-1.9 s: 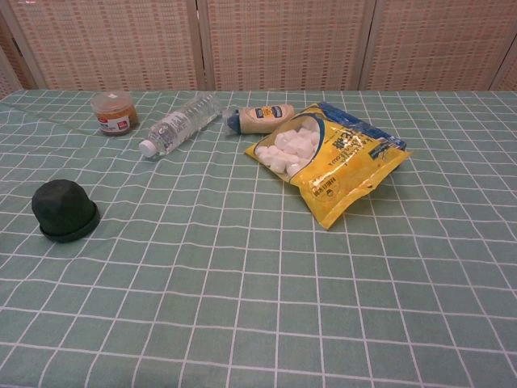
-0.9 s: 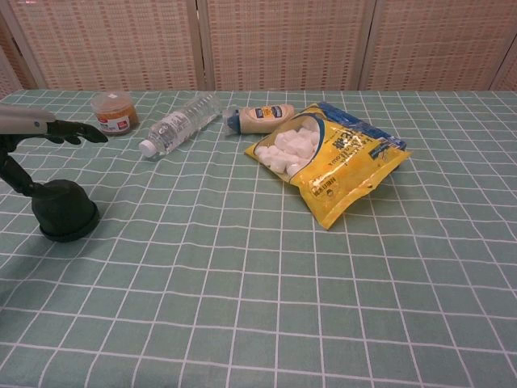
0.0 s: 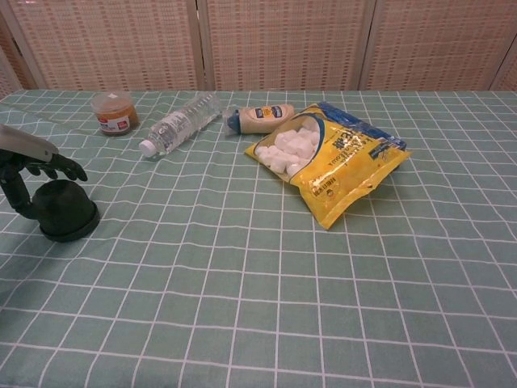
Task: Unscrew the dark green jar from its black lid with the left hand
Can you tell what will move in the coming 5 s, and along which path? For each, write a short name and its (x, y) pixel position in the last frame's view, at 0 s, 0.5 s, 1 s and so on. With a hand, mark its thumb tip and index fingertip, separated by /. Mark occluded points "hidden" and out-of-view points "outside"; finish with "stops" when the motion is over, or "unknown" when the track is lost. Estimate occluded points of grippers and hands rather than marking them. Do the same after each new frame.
dark green jar: (63, 207) (63, 207) (65, 208) (64, 213) (66, 208) (83, 194) (109, 132) (93, 50) (85, 117) (50, 143) (5, 140)
black lid: (70, 221) (70, 221) (70, 221) (69, 227) (71, 222) (92, 206) (131, 139) (120, 50) (108, 125) (60, 152) (11, 146)
left robot hand: (44, 216)/(86, 179) (52, 224)/(94, 186) (55, 231)/(94, 191) (57, 234)/(89, 203) (59, 229)/(90, 197) (78, 211)/(106, 181) (109, 137)/(125, 111) (89, 44)/(101, 25) (81, 125)/(107, 97) (44, 164)/(76, 128) (0, 161)/(26, 121)

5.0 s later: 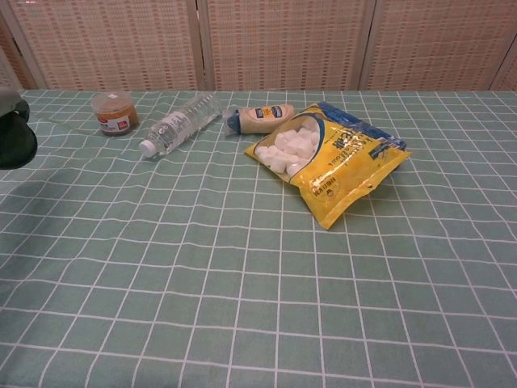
dark green jar: (5, 140) (81, 175) (55, 209) (57, 217) (52, 223) (52, 223) (53, 223) (53, 223) (53, 223) (53, 223) (60, 219)
black lid: (11, 146) (93, 188) (65, 224) (65, 231) (62, 237) (62, 237) (62, 236) (62, 236) (62, 236) (62, 236) (70, 233)
left robot hand: (0, 161)/(26, 121) (78, 191)/(101, 159) (49, 225)/(80, 197) (49, 235)/(83, 206) (43, 244)/(87, 203) (42, 244)/(87, 203) (38, 242)/(86, 200) (36, 238)/(87, 196) (31, 239)/(83, 196) (28, 234)/(75, 202) (36, 229)/(80, 197)

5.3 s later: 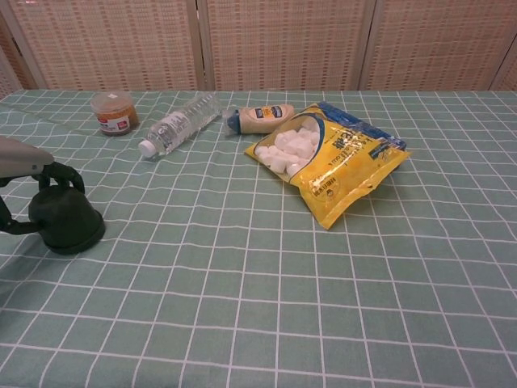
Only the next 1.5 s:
dark green jar: (65, 217) (50, 183) (11, 193) (7, 200)
left robot hand: (40, 226)/(83, 194) (28, 195)/(69, 162) (0, 199)/(31, 165) outside

